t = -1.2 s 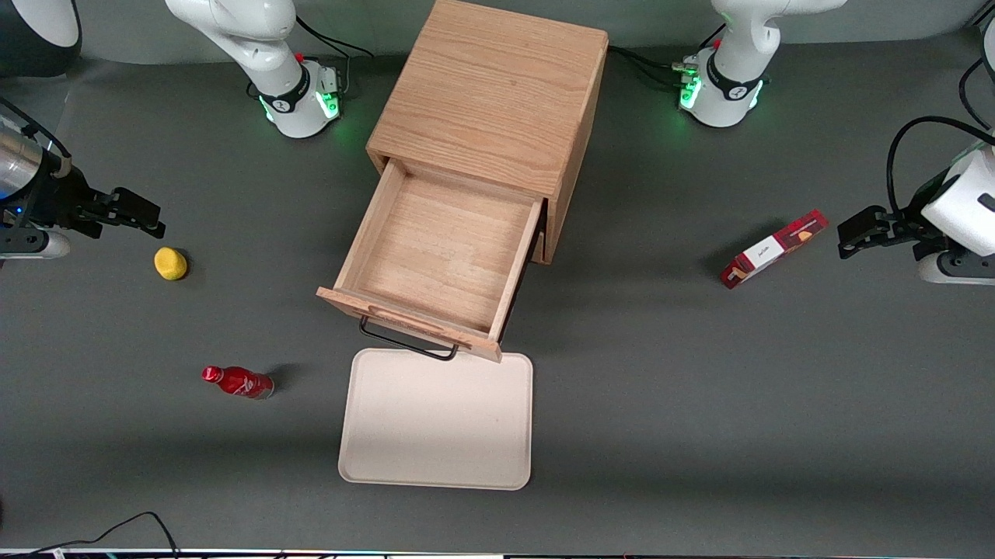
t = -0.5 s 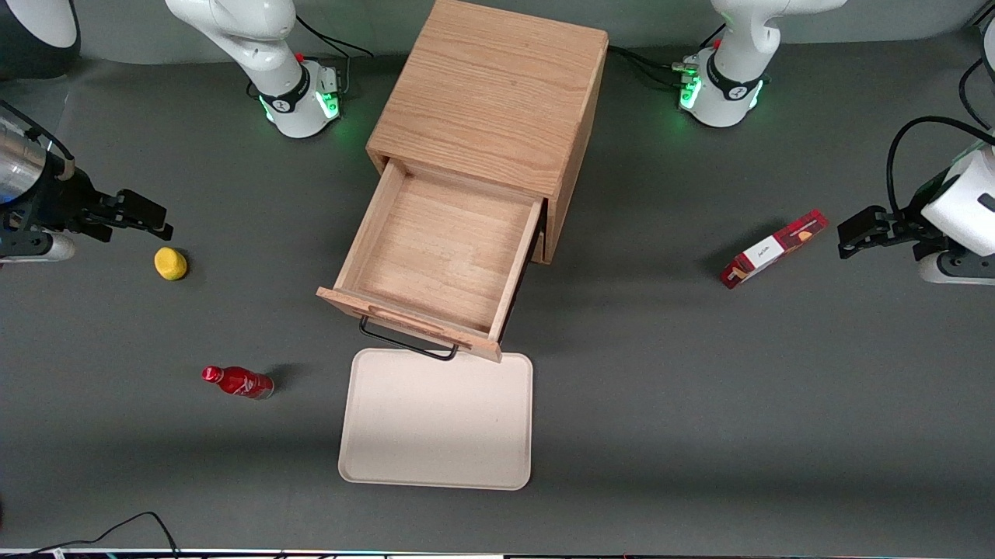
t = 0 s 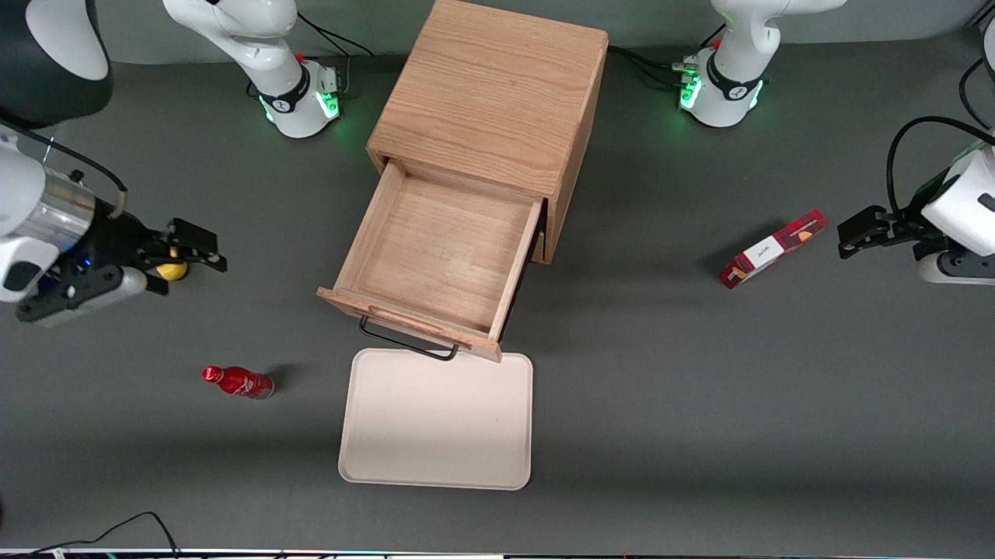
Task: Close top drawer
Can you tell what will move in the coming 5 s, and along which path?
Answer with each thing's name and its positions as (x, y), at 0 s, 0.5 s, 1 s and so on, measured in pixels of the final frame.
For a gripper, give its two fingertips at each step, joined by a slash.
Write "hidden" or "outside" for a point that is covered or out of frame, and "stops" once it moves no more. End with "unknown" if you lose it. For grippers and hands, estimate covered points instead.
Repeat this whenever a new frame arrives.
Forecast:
wooden top drawer: (440, 255) (440, 255) (440, 255) (440, 255) (440, 255) (440, 255) (441, 253) (446, 239) (455, 216) (463, 194) (469, 175)
gripper: (170, 287)/(223, 266) (272, 351)/(319, 316) (339, 376)/(376, 334) (365, 380)/(397, 339) (367, 381)/(399, 340) (372, 379)/(403, 339) (371, 378)/(402, 338) (385, 363)/(414, 322) (396, 344)/(424, 302) (400, 319)/(427, 276) (410, 299)/(435, 256)

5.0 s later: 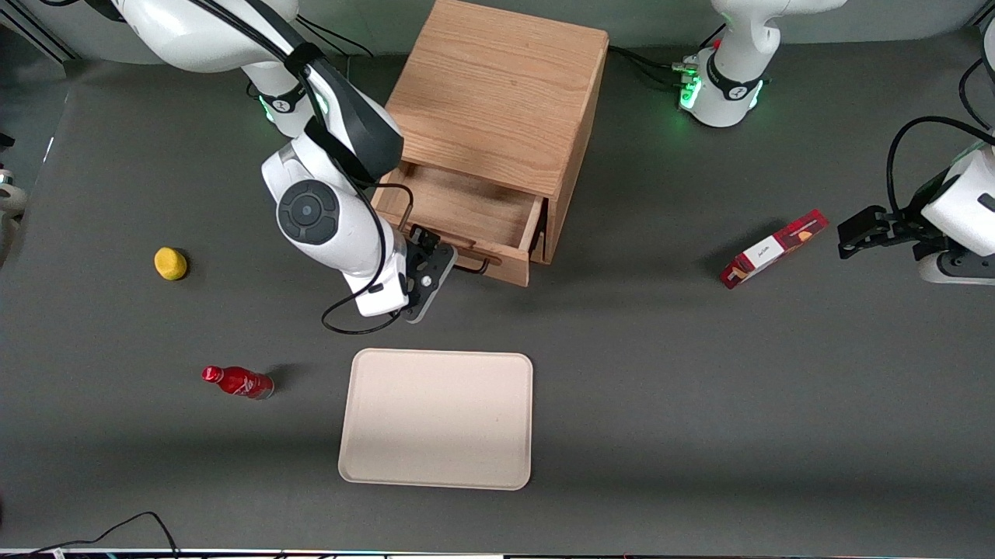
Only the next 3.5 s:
wooden top drawer: (468, 177) (474, 159) (481, 142) (485, 130) stops
gripper: (409, 301)/(434, 258) (419, 282)/(442, 239) (431, 263)/(454, 220) (438, 250)/(460, 207) (439, 245)/(462, 202) (425, 224)/(452, 179) (331, 245)/(374, 203) (182, 247)/(240, 228)

